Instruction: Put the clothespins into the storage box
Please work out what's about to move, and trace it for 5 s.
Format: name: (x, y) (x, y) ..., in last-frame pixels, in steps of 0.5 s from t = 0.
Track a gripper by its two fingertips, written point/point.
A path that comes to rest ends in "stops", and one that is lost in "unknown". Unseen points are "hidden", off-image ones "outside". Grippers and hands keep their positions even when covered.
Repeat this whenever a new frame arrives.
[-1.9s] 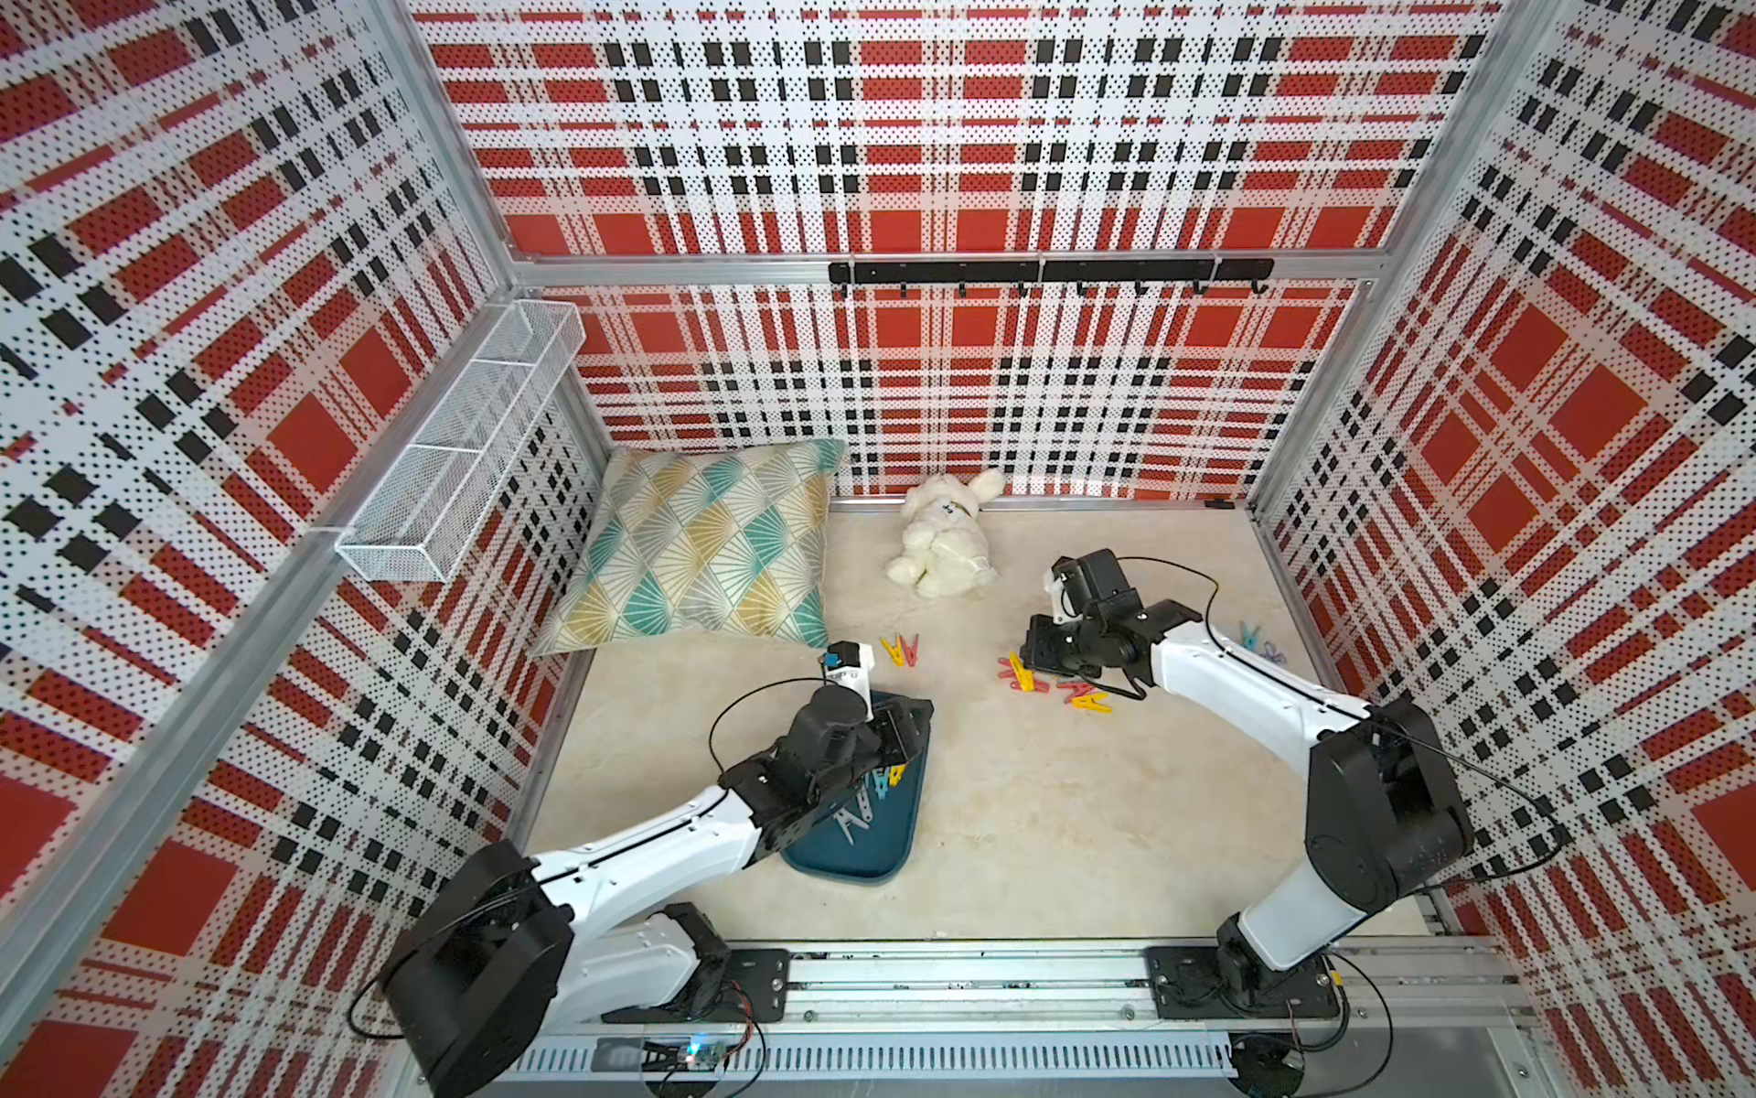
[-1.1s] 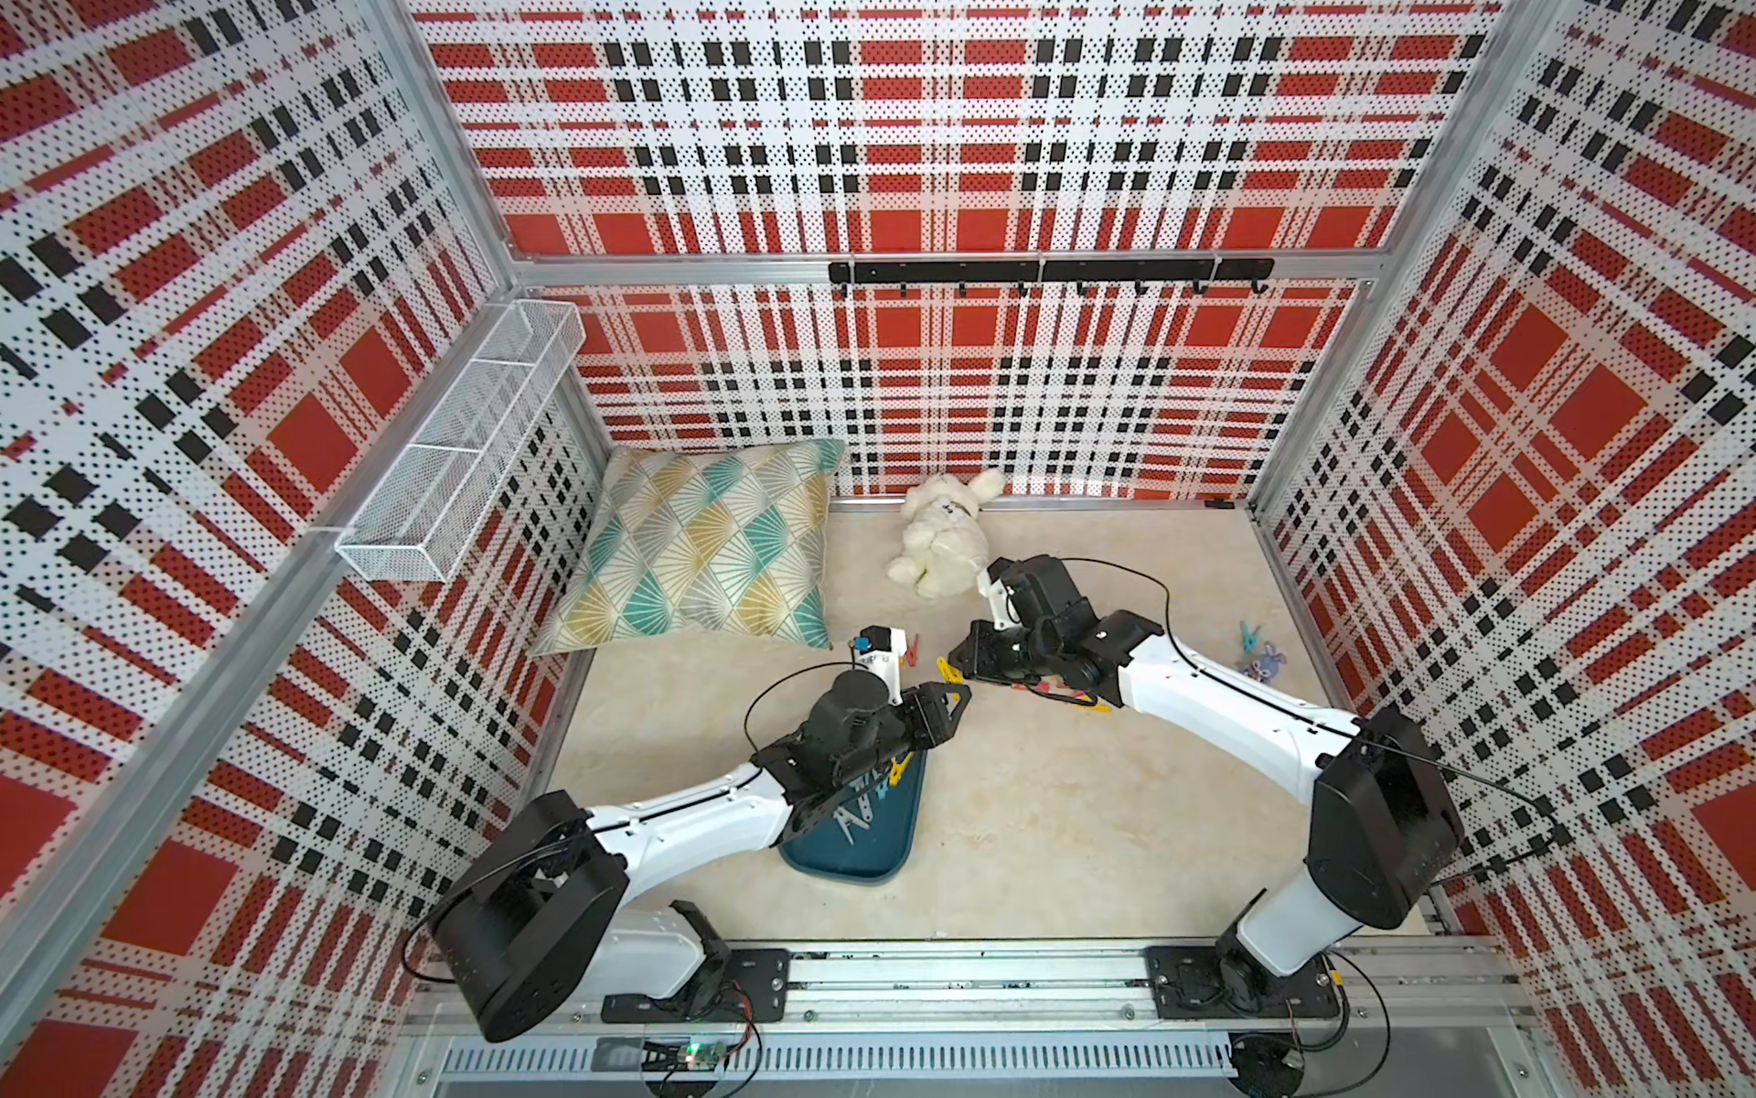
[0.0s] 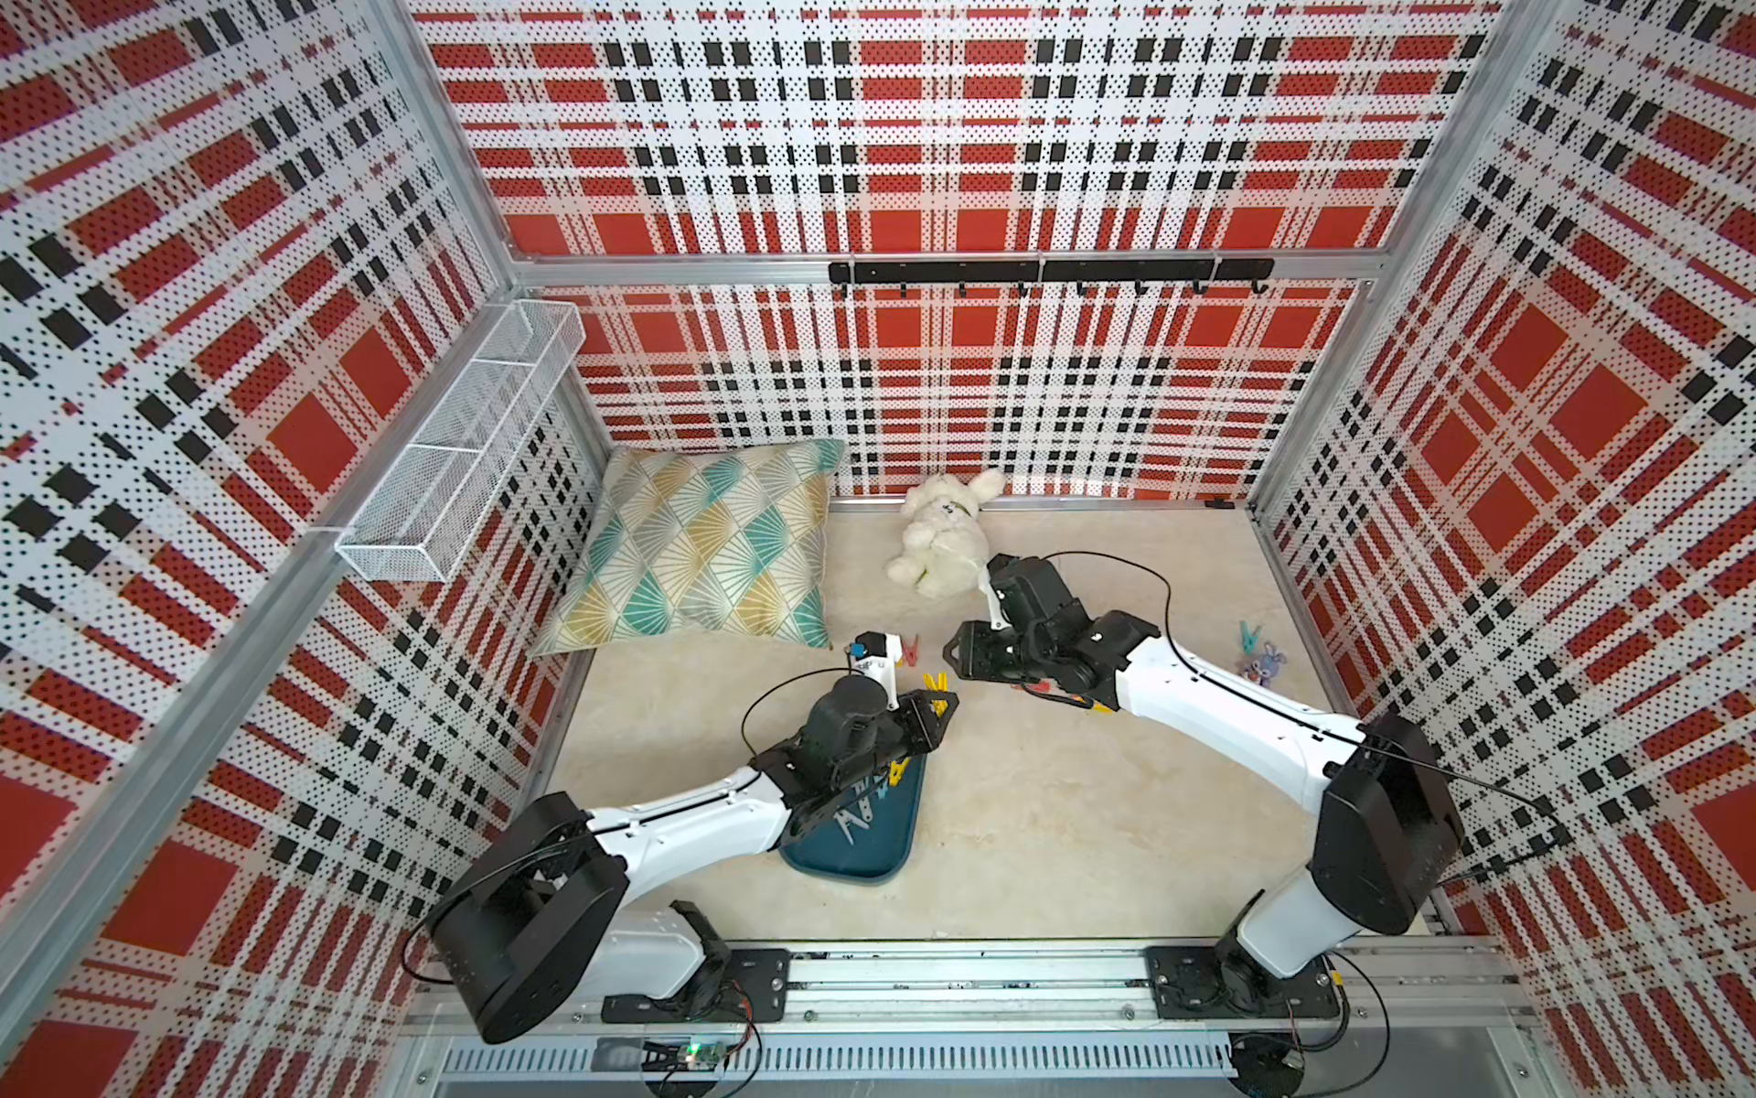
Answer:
yellow clothespin: (938, 692) (892, 708) hidden (837, 796) stops
yellow clothespin: hidden (1062, 670) (1062, 670) (1062, 670) (1062, 670) (1063, 670) (1046, 659) (994, 665) (941, 681) (922, 689) (919, 689)
robot's left gripper: (948, 703)/(957, 701) (899, 721)/(909, 718) (849, 742)/(861, 739) (830, 747)/(862, 739) (830, 744)/(862, 736) (842, 735)/(872, 727) (891, 708)/(918, 702) (916, 706)/(940, 700) stops
robot's right gripper: (948, 651)/(973, 654) (1025, 640)/(1050, 644) (1069, 658)/(1090, 662) (1055, 638)/(1073, 641) (1056, 652)/(1071, 655) (1060, 652)/(1064, 653) (1043, 638)/(1046, 639) (979, 646)/(982, 647) (930, 662)/(932, 663) (912, 670)/(915, 670) (912, 665)/(927, 669)

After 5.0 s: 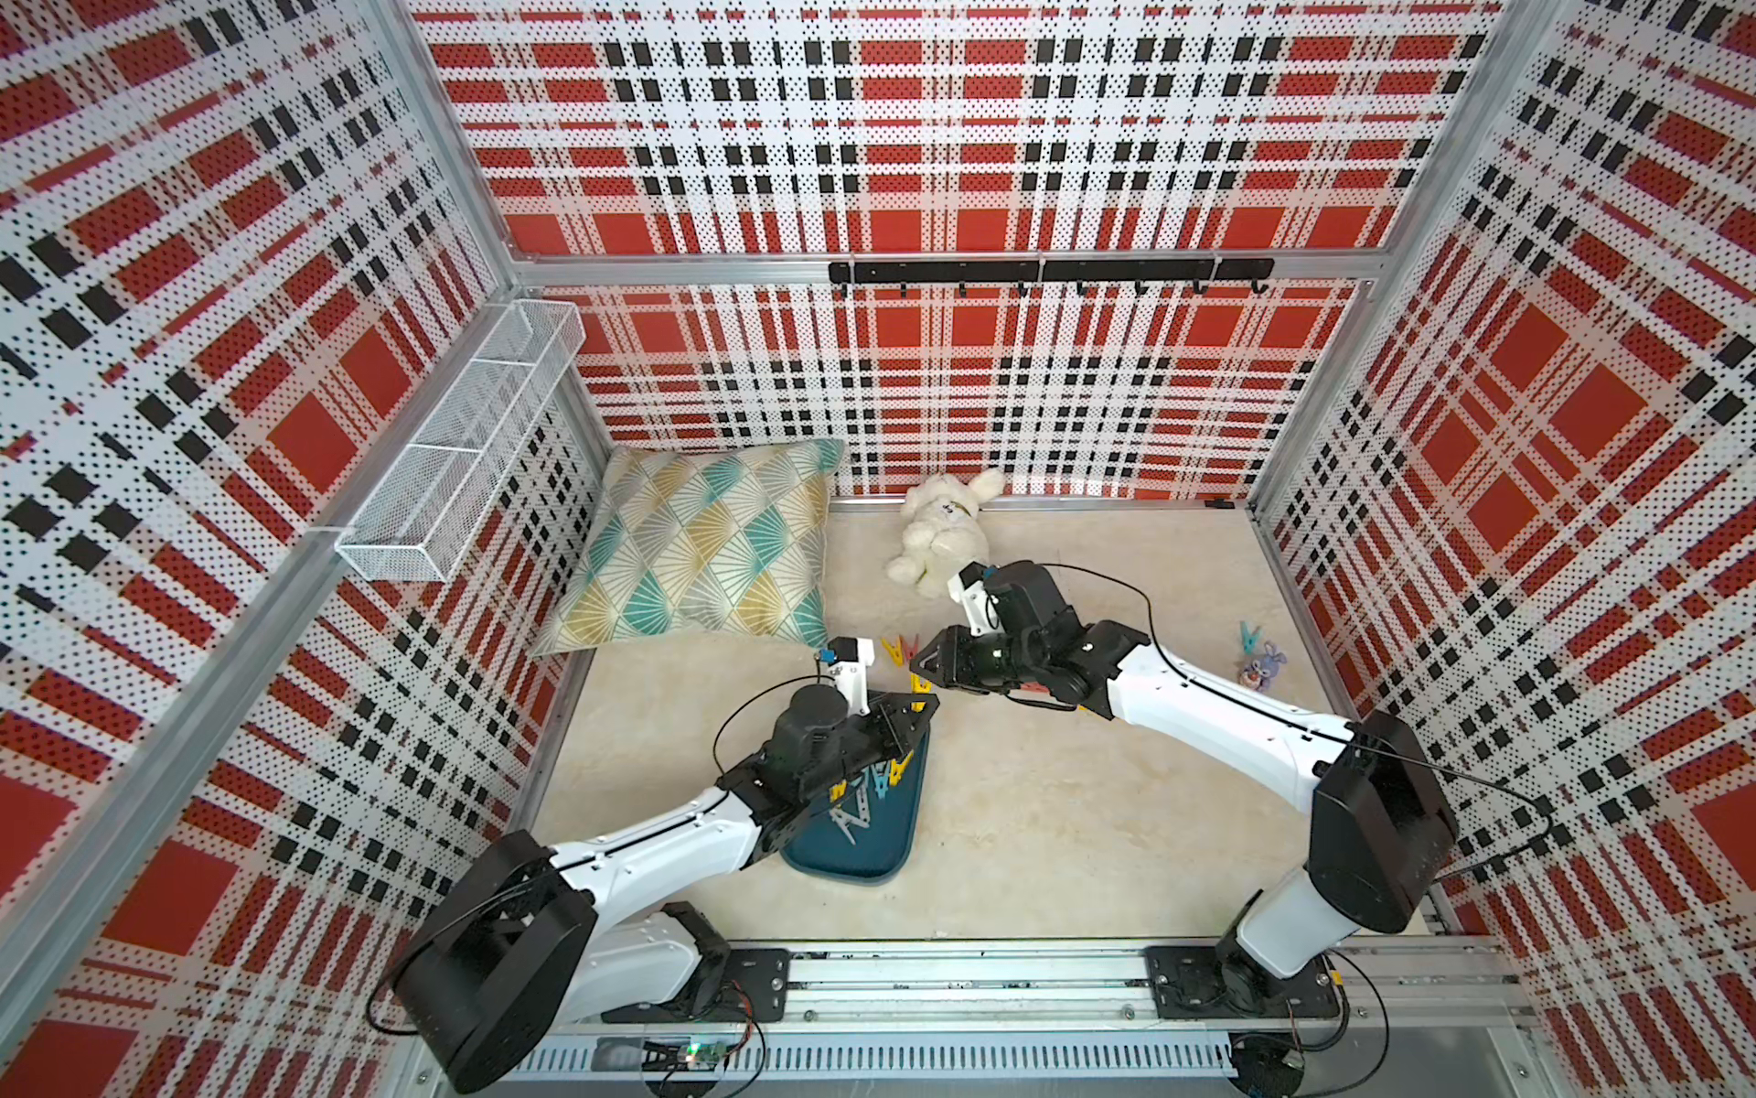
yellow clothespin: (919, 689) (892, 712) (859, 738) hidden hidden hidden hidden hidden hidden hidden hidden
grey clothespin: hidden hidden (1078, 681) (1078, 681) (1077, 681) (1076, 681) (1056, 680) (1008, 678) (959, 676) (941, 678) (930, 681)
robot's left gripper: (928, 702)/(935, 699) (902, 728)/(910, 725) (853, 765)/(863, 761) (837, 768)/(866, 761) (836, 763)/(865, 755) (834, 754)/(863, 746) (841, 724)/(873, 716) (895, 709)/(924, 703) (920, 701)/(946, 695) (926, 699)/(949, 693) (937, 694)/(946, 691)
robot's right gripper: (912, 665)/(927, 669) (961, 639)/(984, 643) (1064, 641)/(1084, 646) (1079, 662)/(1100, 667) (1074, 657)/(1091, 661) (1076, 660)/(1081, 661) (1066, 646)/(1069, 647) (1003, 645)/(1005, 645) (942, 657)/(944, 658) (922, 661)/(924, 662) (918, 658)/(926, 660)

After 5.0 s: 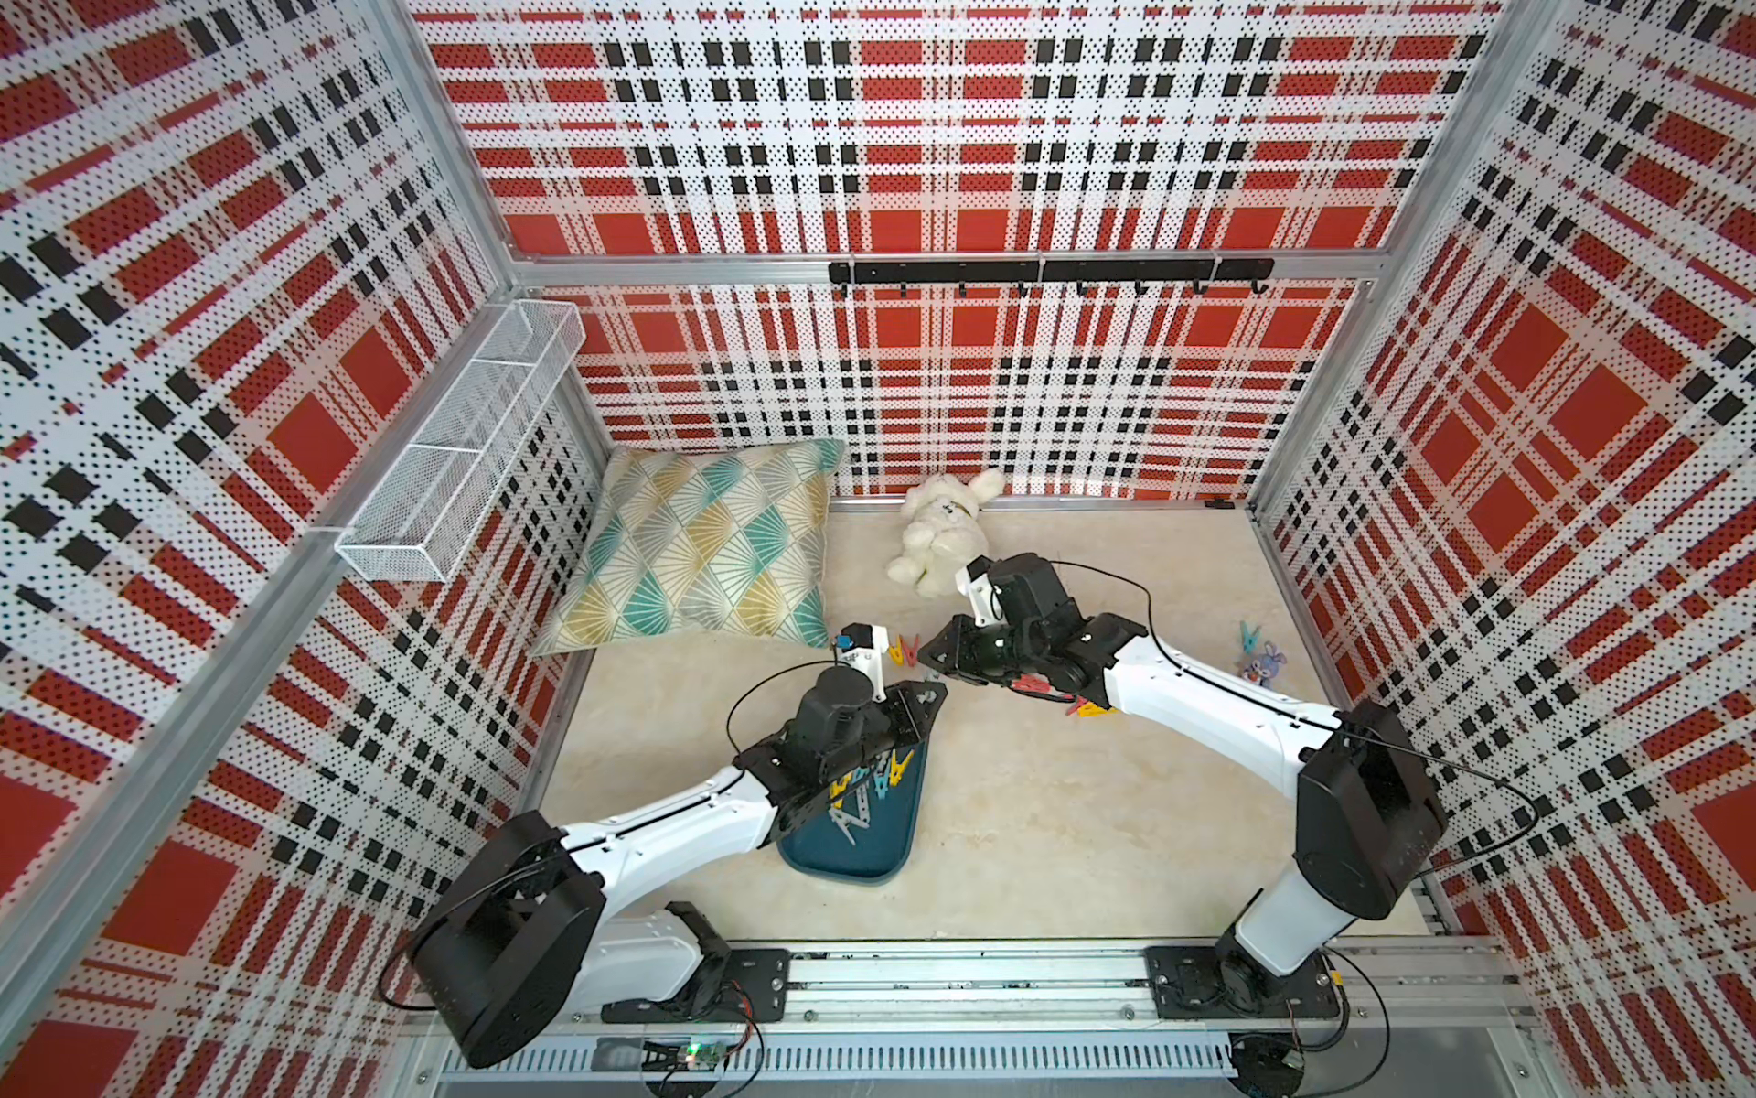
grey clothespin: (930, 681) (922, 694) (883, 719) (877, 736) (870, 752) stops
robot's left gripper: (937, 694)/(946, 691) (927, 711)/(935, 708) (883, 742)/(894, 739) (851, 761)/(863, 758) (840, 770)/(856, 766) (835, 763)/(864, 755) (848, 746)/(877, 739) stops
robot's right gripper: (918, 658)/(926, 660) (929, 651)/(957, 657) (1020, 639)/(1051, 646) (1079, 670)/(1109, 678) (1099, 671)/(1128, 679) (1100, 672)/(1130, 680) (1100, 677)/(1129, 686) (1093, 683)/(1117, 691) (1092, 691)/(1110, 698) (1097, 690)/(1103, 692) (1100, 681)/(1103, 682)

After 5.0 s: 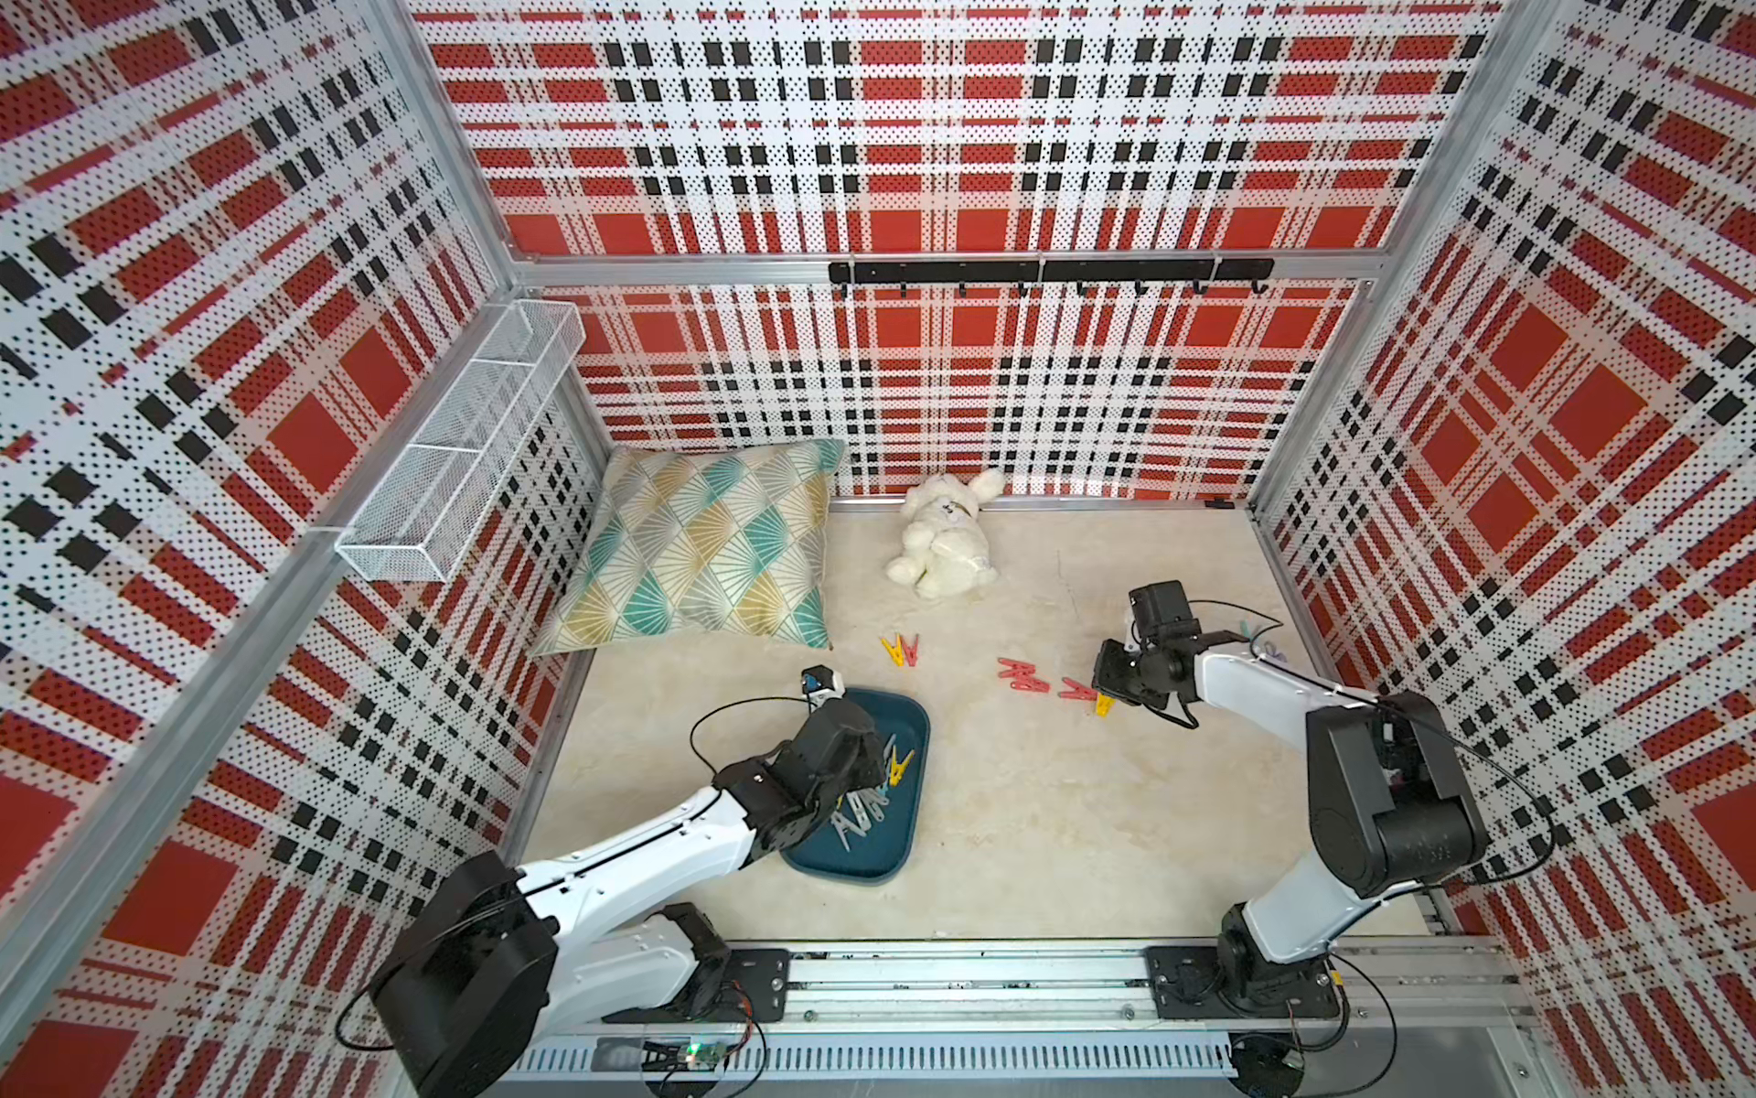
grey clothespin: (878, 760) (878, 780) (878, 780) (878, 780) (878, 780) (878, 780) (878, 780) (877, 787) (876, 800) stops
yellow clothespin: (1103, 703) (1064, 670) (977, 662) (955, 664) (937, 670) (927, 677) (895, 709) (870, 747) (879, 766) (881, 779) (881, 780)
robot's left gripper: (855, 746)/(883, 739) (911, 715)/(939, 711) (942, 706)/(966, 701) (930, 702)/(950, 694) (936, 694)/(949, 688) (932, 698)/(938, 695) (900, 728)/(907, 724) (852, 780)/(863, 777) (829, 791)/(859, 784) (832, 776)/(862, 768) (850, 751)/(879, 742)
robot's right gripper: (1100, 681)/(1103, 682) (1057, 648)/(1060, 649) (970, 639)/(973, 641) (945, 643)/(949, 645) (920, 660)/(925, 662) (916, 651)/(929, 657) (977, 609)/(1003, 615) (1040, 668)/(1067, 663) (1056, 665)/(1081, 659) (1064, 680)/(1080, 675) (1074, 682)/(1077, 681)

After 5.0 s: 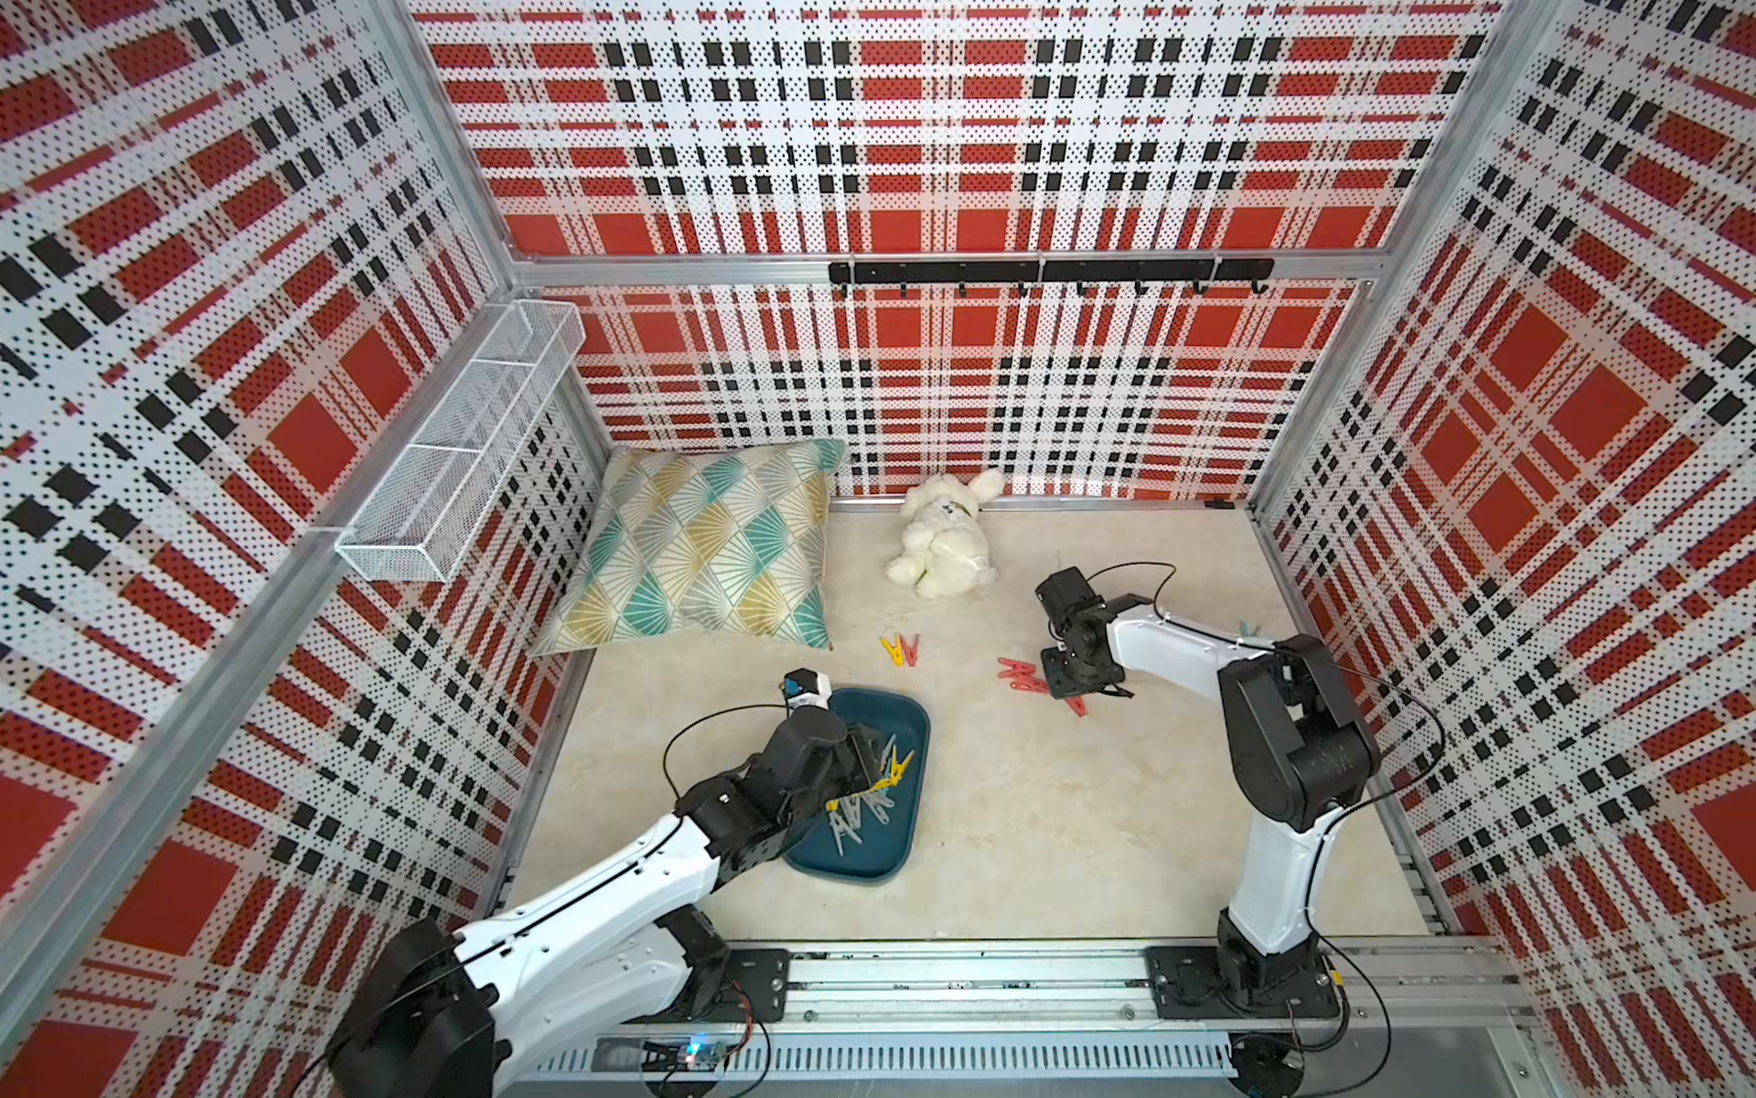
red clothespin: (1076, 703) (1029, 667) (969, 686) (947, 684) (939, 684) (893, 715) (876, 746) (878, 755) (878, 755) hidden hidden
robot's left gripper: (853, 747)/(883, 739) (910, 719)/(937, 712) (941, 703)/(966, 695) (948, 695)/(969, 690) (947, 697)/(958, 695) (904, 734)/(915, 731) (846, 769)/(871, 760) (842, 771)/(872, 759) (842, 771)/(872, 760) (845, 769)/(874, 757) (876, 722)/(906, 713)
robot's right gripper: (1073, 681)/(1077, 681) (1042, 655)/(1045, 655) (968, 666)/(971, 667) (940, 666)/(943, 666) (934, 651)/(953, 653) (985, 642)/(1015, 641) (993, 649)/(1021, 643) (998, 661)/(1025, 650) (1005, 665)/(1024, 657) (1030, 651)/(1032, 650) (1042, 642)/(1045, 641)

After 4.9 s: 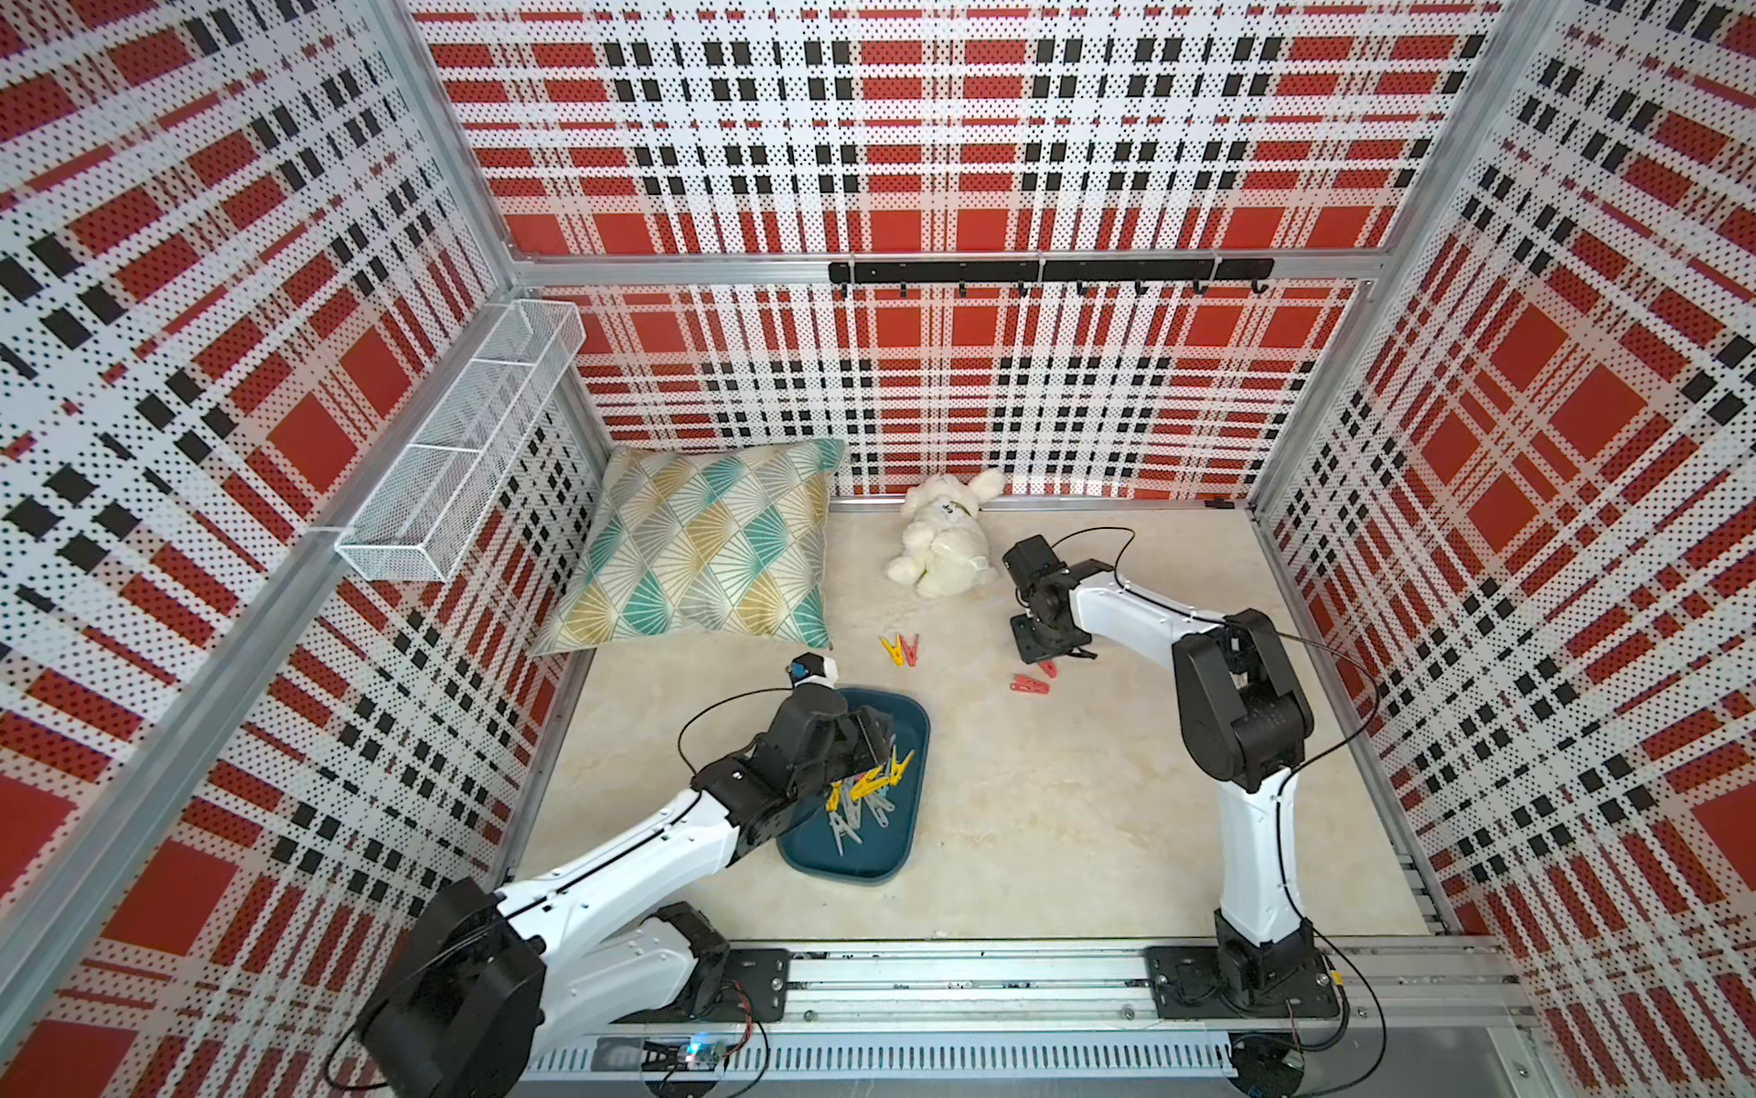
red clothespin: (1045, 662) (1004, 662) (941, 675) (932, 674) (924, 673) (920, 675) (888, 717) (869, 749) (886, 758) stops
robot's left gripper: (864, 733)/(893, 722) (912, 706)/(941, 699) (927, 707)/(957, 701) (929, 699)/(956, 694) (932, 696)/(947, 694) (931, 696)/(942, 694) (894, 738)/(905, 735) (855, 773)/(883, 763) stops
robot's right gripper: (1045, 646)/(1047, 645) (1004, 645)/(1006, 645) (942, 664)/(944, 664) (929, 663)/(931, 663) (927, 671)/(929, 672) (927, 664)/(946, 669) (979, 656)/(1012, 652) (1024, 691)/(1058, 678) (1023, 685)/(1054, 672) (1019, 664)/(1042, 655) (1024, 666)/(1036, 662)

